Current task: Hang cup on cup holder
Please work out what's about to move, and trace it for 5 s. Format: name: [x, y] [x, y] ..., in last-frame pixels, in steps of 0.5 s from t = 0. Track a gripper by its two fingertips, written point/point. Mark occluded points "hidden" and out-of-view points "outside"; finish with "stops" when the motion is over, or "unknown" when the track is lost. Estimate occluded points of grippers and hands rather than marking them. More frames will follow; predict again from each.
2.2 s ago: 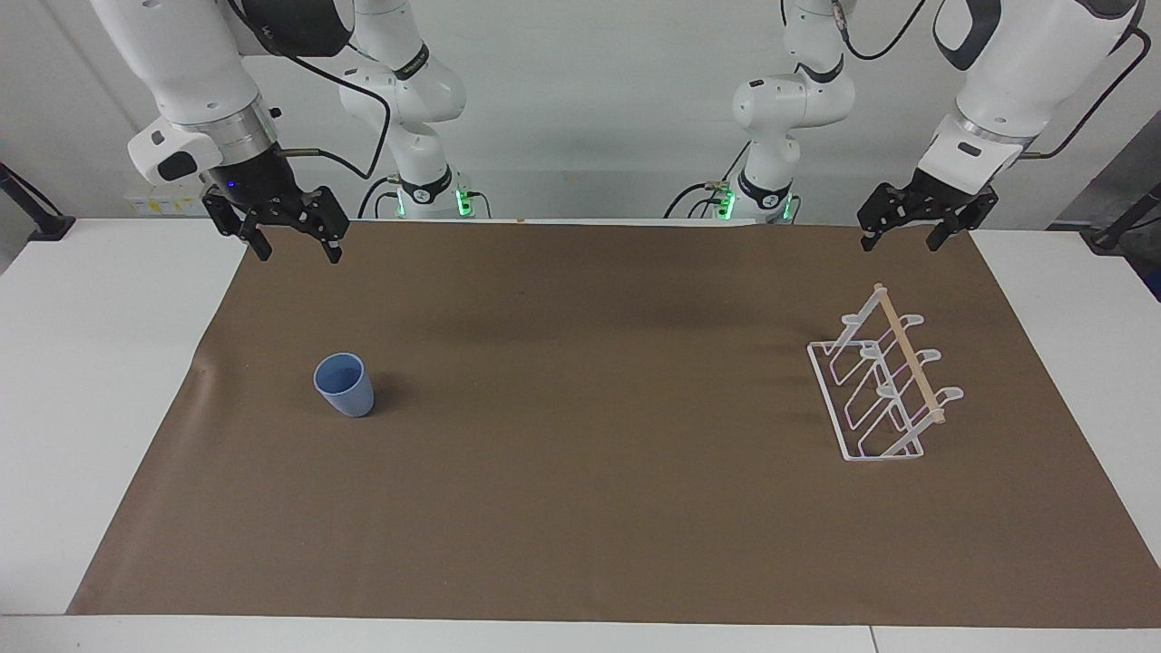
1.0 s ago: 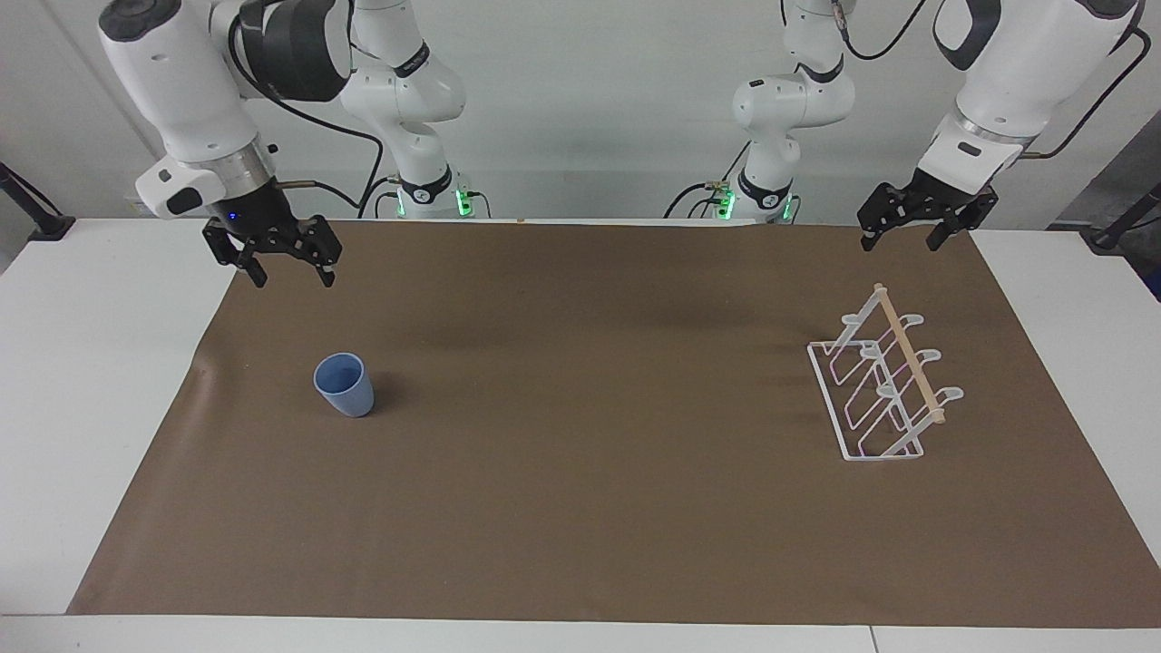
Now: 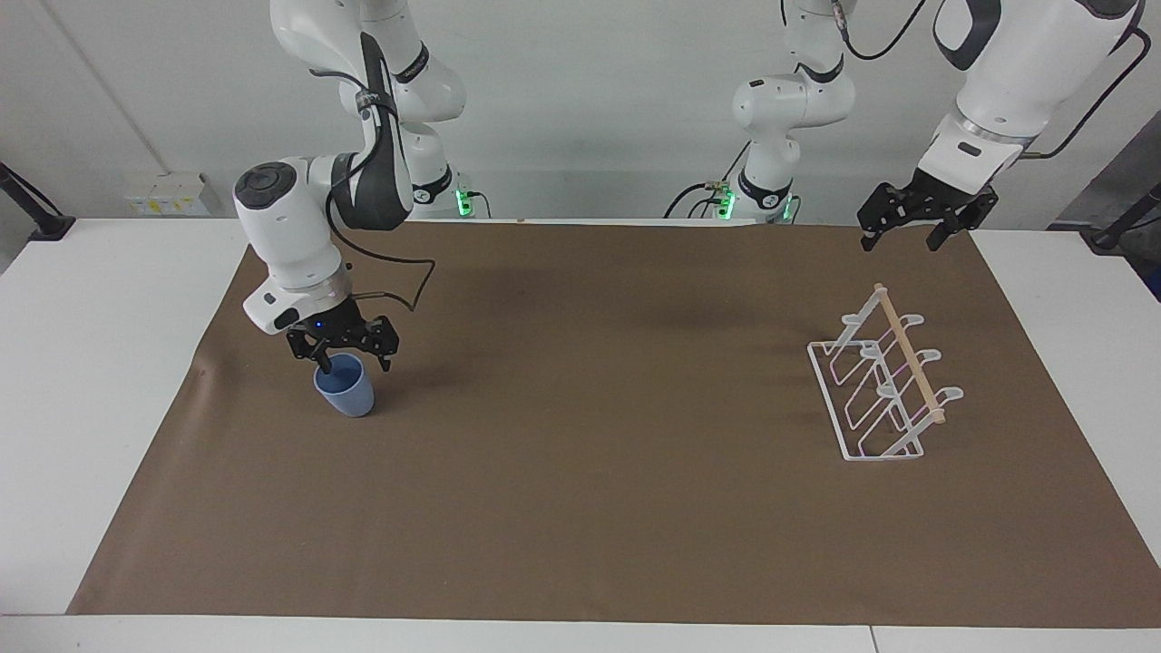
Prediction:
blue cup: [345, 385] [345, 385] [348, 379] [373, 370] [447, 357] [515, 335] [574, 310] [633, 286] [684, 267] [704, 254] [704, 255]
robot's left gripper: [870, 246]/[931, 244] [870, 246]/[931, 244] [870, 246]/[931, 244] [870, 246]/[931, 244] [870, 246]/[931, 244] [871, 246]/[932, 244] [840, 246]/[886, 237] [798, 257]/[808, 233] [760, 267]/[752, 239] [750, 270]/[739, 237] [730, 264]/[723, 231]
robot's right gripper: [331, 370]/[385, 368] [345, 375]/[391, 372] [367, 376]/[373, 375] [392, 362]/[394, 361] [460, 341]/[463, 339] [517, 315]/[519, 313] [574, 281]/[576, 278] [634, 266]/[635, 263] [689, 244]/[690, 241] [704, 233]/[705, 230] [704, 233]/[706, 230]

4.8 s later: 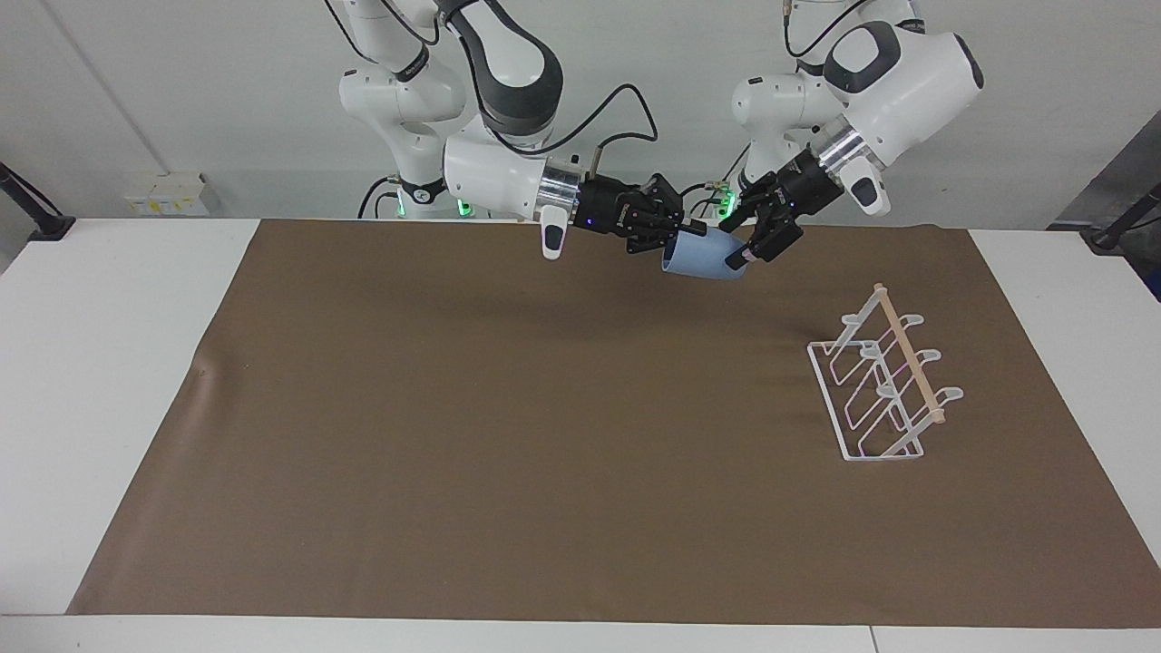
blue cup: [704, 254] [704, 256] [705, 257] [702, 256] [701, 259] [715, 261] [779, 276] [861, 308] [916, 345] [925, 382] [922, 391]
robot's left gripper: [732, 265]/[724, 231] [728, 269]/[720, 236] [738, 280]/[724, 248] [721, 278]/[710, 250] [719, 278]/[710, 253] [732, 282]/[722, 258] [788, 294]/[783, 271] [873, 319]/[878, 296] [925, 358]/[948, 331] [928, 397]/[957, 369] [925, 405]/[955, 377]
robot's right gripper: [704, 233]/[705, 230] [703, 236]/[705, 234] [703, 237]/[705, 234] [702, 238]/[703, 236] [700, 242]/[705, 235] [685, 254]/[713, 216] [652, 277]/[693, 233] [557, 295]/[599, 254] [442, 292]/[494, 258] [345, 227]/[412, 217] [276, 211]/[344, 211]

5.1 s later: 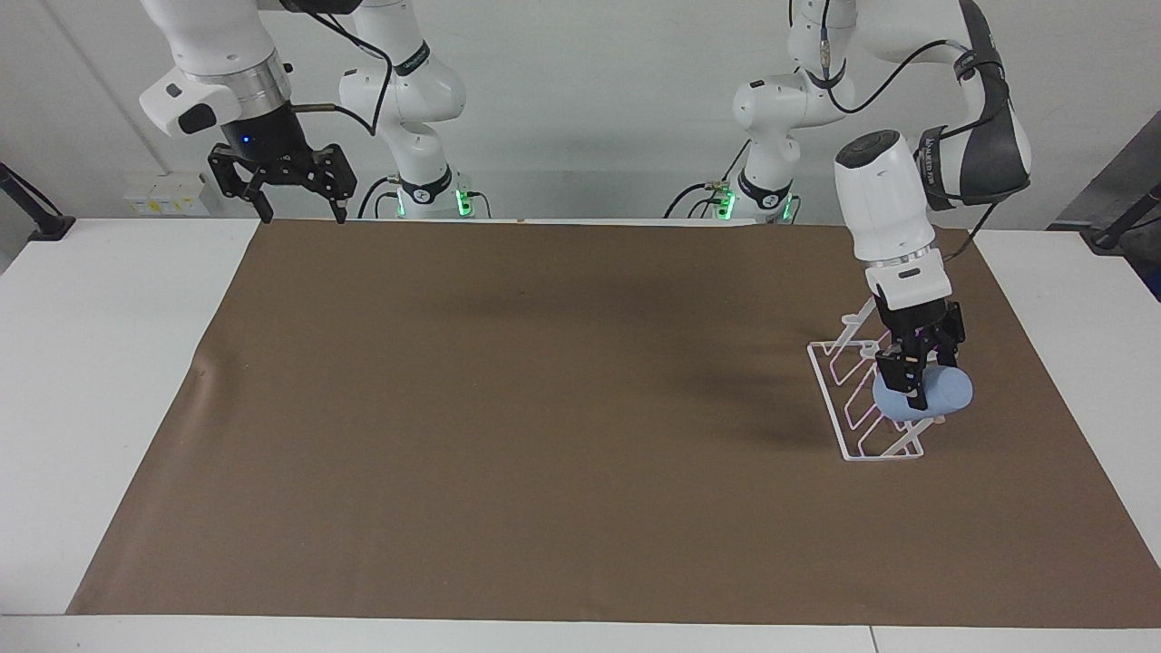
blue cup: [921, 392] [921, 390] [924, 384] [909, 381] [894, 386] [869, 410] stops
robot's left gripper: [924, 405]/[953, 377] [922, 403]/[950, 375] [928, 397]/[956, 368] [908, 394]/[936, 366] [896, 395]/[924, 369] [892, 396]/[927, 364] [895, 395]/[930, 363] [881, 394]/[912, 363] [885, 379]/[909, 347] [894, 334]/[932, 304] [898, 300]/[957, 285]
robot's right gripper: [272, 217]/[340, 218] [286, 232]/[351, 232] [296, 230]/[361, 230] stops

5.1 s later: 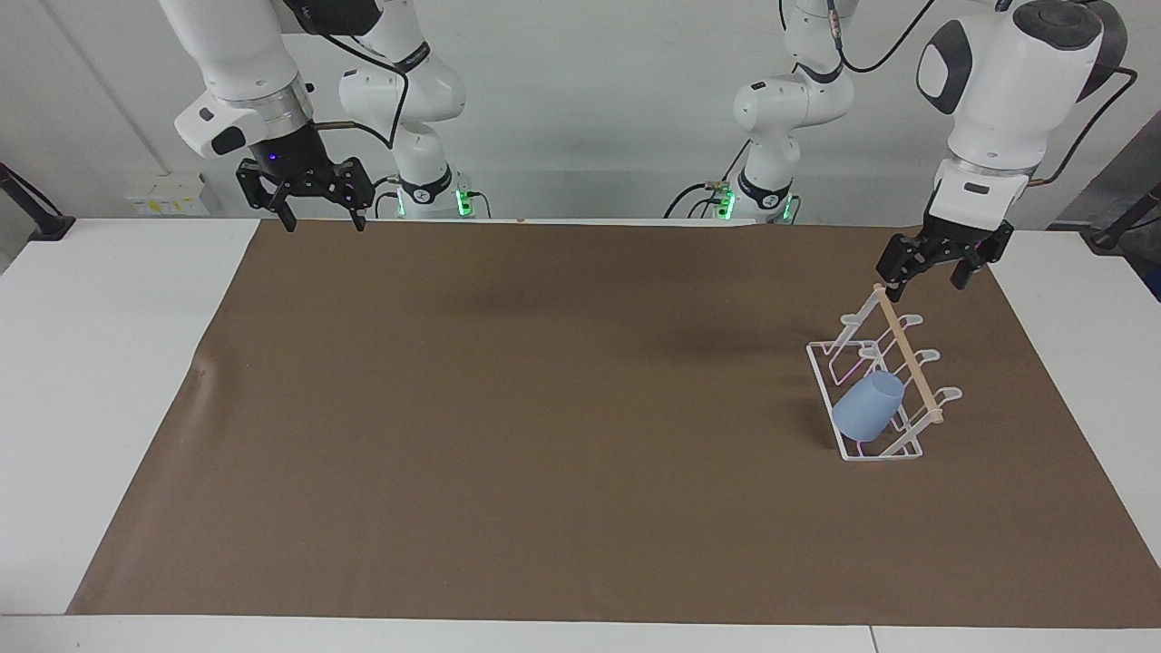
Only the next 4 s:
robot's left gripper: [897, 295]/[958, 283] [896, 252]/[962, 247] [901, 244]/[966, 242] [903, 245]/[967, 244] [897, 243]/[964, 243] [890, 239]/[957, 240] [873, 228]/[937, 233] [882, 228]/[948, 233] [884, 229]/[950, 233]

